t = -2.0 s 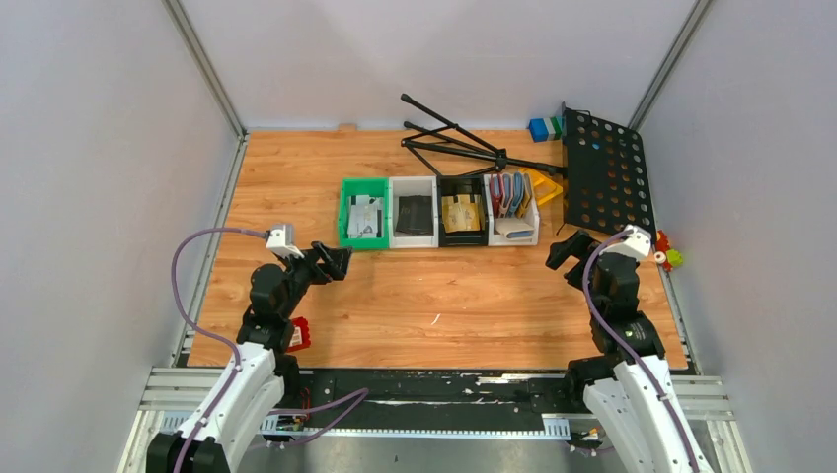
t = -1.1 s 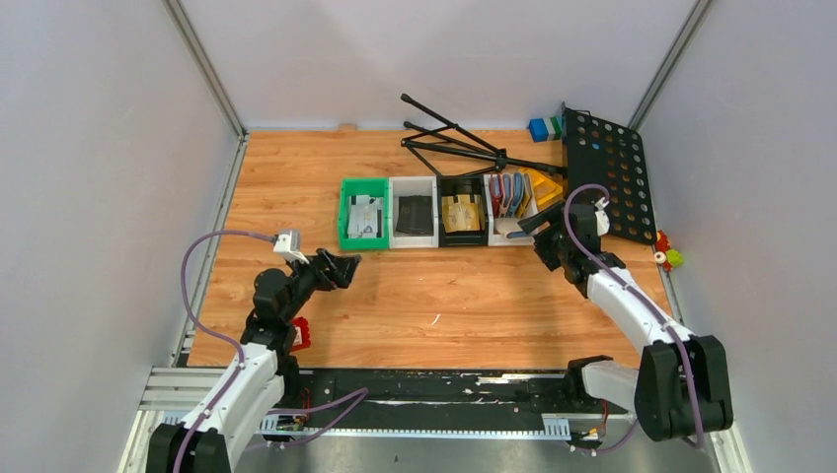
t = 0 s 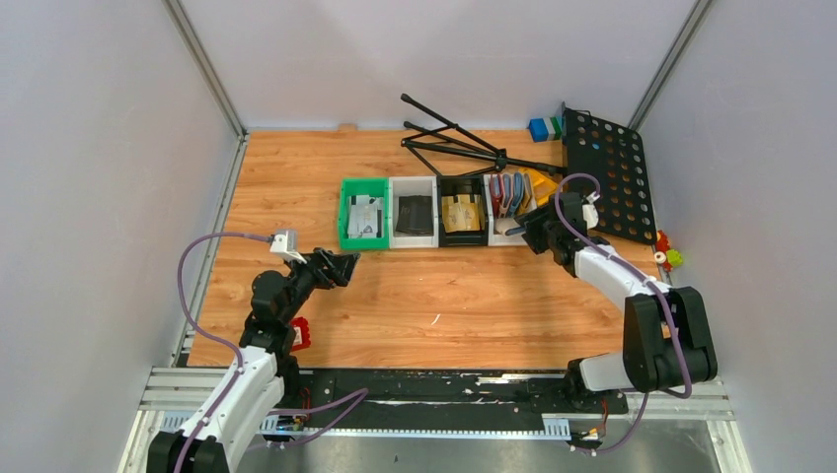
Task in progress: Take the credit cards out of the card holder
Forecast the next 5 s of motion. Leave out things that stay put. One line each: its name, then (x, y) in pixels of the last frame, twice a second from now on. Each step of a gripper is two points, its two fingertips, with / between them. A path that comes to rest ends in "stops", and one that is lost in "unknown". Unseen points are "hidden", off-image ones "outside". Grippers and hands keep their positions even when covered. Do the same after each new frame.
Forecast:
beige card holder: (514, 227) (512, 226) (507, 213) (498, 227) (487, 252) (481, 262) (474, 266) (469, 268) (463, 270) (450, 275) (445, 274)
robot's left gripper: (332, 253)/(357, 252) (331, 253)/(357, 252) (332, 253)/(357, 252) (362, 262)/(385, 270) (406, 261)/(428, 294) (433, 253)/(447, 287) (462, 262)/(468, 291) (472, 273)/(472, 277) (456, 273)/(456, 273) (446, 275)/(446, 275) (445, 280)/(445, 280)
robot's right gripper: (518, 218)/(525, 231) (516, 226)/(519, 231) (523, 209)/(526, 212) (501, 232)/(504, 232) (500, 252)/(502, 254) (495, 259)/(497, 263) (486, 265)/(488, 268) (486, 265)/(488, 270) (488, 249)/(507, 267) (464, 279)/(482, 271) (452, 275)/(471, 269)

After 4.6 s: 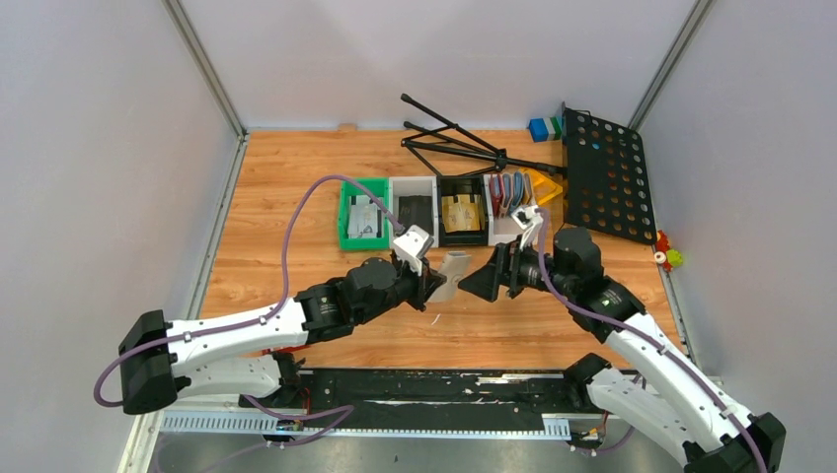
beige card holder: (449, 277) (445, 274) (441, 271) (438, 270) (437, 276) (440, 289) (447, 299) stops
robot's left gripper: (444, 277)/(444, 277) (445, 280)/(445, 280) (434, 276)/(434, 276) (430, 273)/(430, 273) (433, 276)/(433, 276) (411, 290)/(424, 293) (406, 301)/(435, 313) (423, 296)/(450, 315) (418, 295)/(434, 302) (411, 287)/(431, 296) (438, 281)/(456, 302)
robot's right gripper: (460, 283)/(477, 274) (452, 275)/(471, 270) (459, 276)/(483, 274) (466, 282)/(487, 273) (457, 281)/(462, 279) (458, 297)/(458, 297) (460, 308)/(460, 308) stops

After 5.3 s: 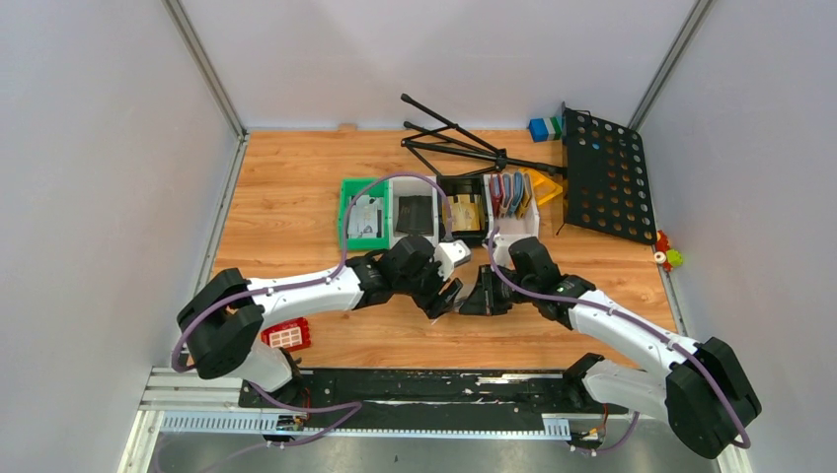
beige card holder: (452, 298) (452, 298) (447, 298) (442, 298) (440, 303) (437, 308) (434, 313) stops
robot's left gripper: (439, 289)/(454, 309) (440, 289)/(451, 304) (444, 294)/(444, 294) (424, 296)/(424, 296) (406, 311)/(406, 311) (401, 320)/(401, 320) (401, 319)/(401, 319) (406, 319)/(406, 319) (406, 318)/(410, 319) (407, 318)/(416, 322) (410, 319)/(417, 321)
robot's right gripper: (461, 311)/(461, 311) (460, 310)/(460, 310) (462, 311)/(462, 311) (469, 309)/(469, 309) (463, 299)/(463, 299) (459, 305)/(481, 302) (465, 314)/(471, 313) (439, 309)/(443, 308) (418, 310)/(427, 306) (408, 307)/(417, 305) (407, 305)/(412, 304)

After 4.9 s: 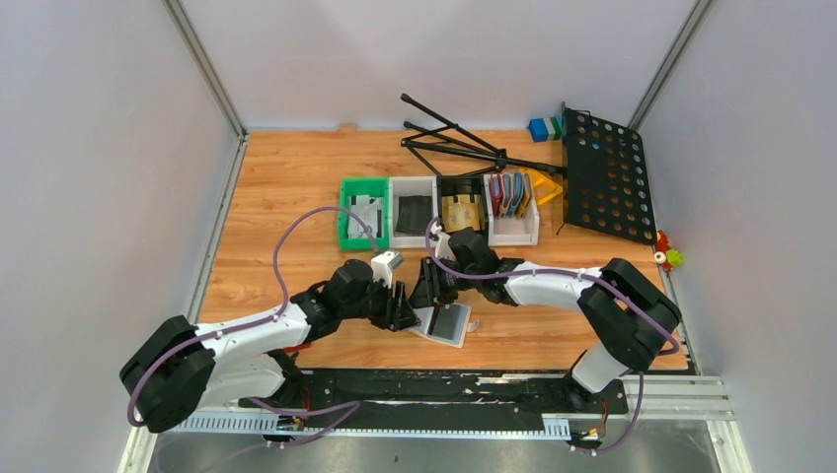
beige card holder: (437, 318) (438, 318) (436, 315) (435, 315) (435, 315) (430, 306) (428, 288) (430, 275) (434, 268) (437, 264) (439, 262)
dark credit card: (446, 321) (447, 321) (445, 319) (445, 319) (445, 319) (442, 310) (443, 292) (448, 277) (453, 270) (456, 265) (458, 263)
robot's left gripper: (408, 318)/(420, 322) (412, 320)/(412, 320) (409, 319)/(412, 320) (405, 321)/(418, 324) (419, 310)/(425, 312) (422, 308)/(422, 308) (421, 283)/(421, 283) (423, 270)/(423, 270) (426, 265)/(426, 265) stops
robot's right gripper: (407, 305)/(412, 304) (411, 305)/(417, 305) (437, 307)/(457, 302) (462, 315)/(480, 311) (463, 318)/(477, 314) (456, 319)/(486, 312) (452, 300)/(471, 296) (457, 286)/(470, 287) (456, 280)/(465, 287) (457, 275)/(460, 280) (464, 274)/(464, 275)

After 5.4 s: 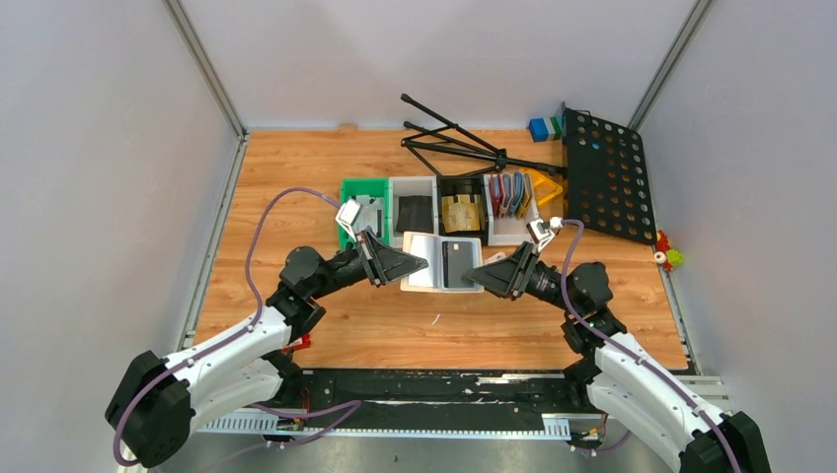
robot's left gripper: (426, 261)/(426, 261) (424, 265)/(425, 265) (396, 273)/(405, 273) (436, 294)/(441, 295) (444, 281)/(449, 281) (443, 278)/(444, 278) (446, 268)/(446, 267) (443, 273)/(445, 272) stops

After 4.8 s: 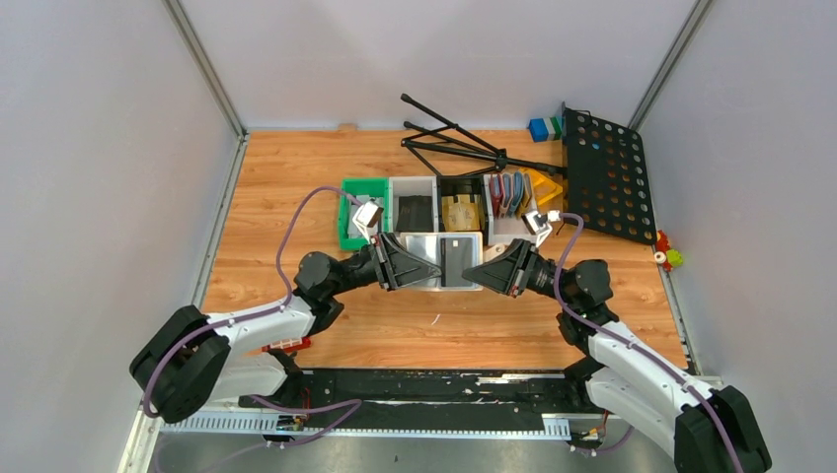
beige card holder: (439, 261) (433, 264) (432, 269) (432, 274) (432, 274) (432, 273) (433, 273) stops
dark credit card: (456, 263) (447, 265) (448, 270) (448, 274) (449, 274) (450, 273) (450, 274) (448, 276) stops
robot's left gripper: (443, 272)/(442, 272) (438, 274)/(438, 274) (433, 282)/(433, 282) (424, 277)/(424, 277) (434, 285)/(436, 285) (436, 276)/(436, 276) (437, 279)/(437, 279) (436, 288)/(436, 288) stops
robot's right gripper: (461, 274)/(461, 274) (452, 277)/(452, 277) (449, 289)/(449, 289) (452, 288)/(452, 288) (450, 289)/(450, 288) (449, 282)/(449, 282) (449, 284)/(449, 284) (449, 293)/(449, 292) stops

